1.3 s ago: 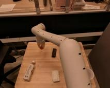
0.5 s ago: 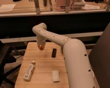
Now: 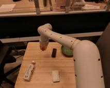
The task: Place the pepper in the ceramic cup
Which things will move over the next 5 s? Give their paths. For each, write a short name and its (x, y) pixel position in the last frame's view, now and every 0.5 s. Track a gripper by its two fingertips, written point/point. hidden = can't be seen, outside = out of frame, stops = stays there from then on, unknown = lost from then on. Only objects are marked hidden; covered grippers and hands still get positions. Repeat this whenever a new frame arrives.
small red pepper: (43, 48) (47, 49) (51, 50) (55, 50) (59, 51) (63, 51) (67, 52) (71, 52) (73, 54) (75, 55) (76, 56)
robot's right gripper: (44, 49)/(44, 49) (47, 50)/(46, 50) (51, 51)/(51, 51) (54, 52)/(54, 52) (58, 54)/(57, 54) (62, 54)/(62, 54) (67, 54)/(66, 54) (72, 54)/(71, 54) (76, 55)/(75, 55) (79, 58)/(78, 57) (81, 60)/(80, 60)

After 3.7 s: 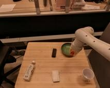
small red pepper: (73, 53) (74, 54) (75, 56) (76, 57) (78, 58) (79, 60) (80, 61) (82, 63) (83, 64) (84, 66) (86, 67)
robot's right gripper: (73, 54)/(72, 54) (76, 56)/(76, 56) (80, 59)/(79, 58) (82, 62)/(81, 61) (83, 64)/(83, 64) (84, 65)/(84, 65) (85, 66)/(84, 66) (85, 67)/(85, 66) (86, 67)/(85, 67) stops

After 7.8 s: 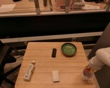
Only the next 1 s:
small red pepper: (88, 70) (89, 71) (89, 73)
robot's right gripper: (89, 71)/(88, 70) (93, 75)/(85, 69) (96, 77)/(83, 69)

